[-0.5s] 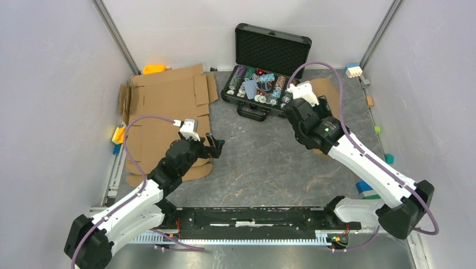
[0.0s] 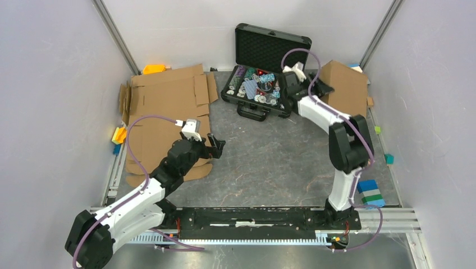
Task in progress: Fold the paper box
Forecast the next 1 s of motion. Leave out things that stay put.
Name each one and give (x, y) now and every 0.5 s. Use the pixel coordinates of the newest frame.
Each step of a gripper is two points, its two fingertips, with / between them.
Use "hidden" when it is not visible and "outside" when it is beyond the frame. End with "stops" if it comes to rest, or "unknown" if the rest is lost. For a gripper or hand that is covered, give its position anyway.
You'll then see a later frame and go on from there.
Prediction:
folded cardboard box: (344, 89) (343, 100) (341, 100)
robot's right gripper: (325, 96)/(335, 88) (307, 101)/(325, 93) (291, 133)/(311, 128)

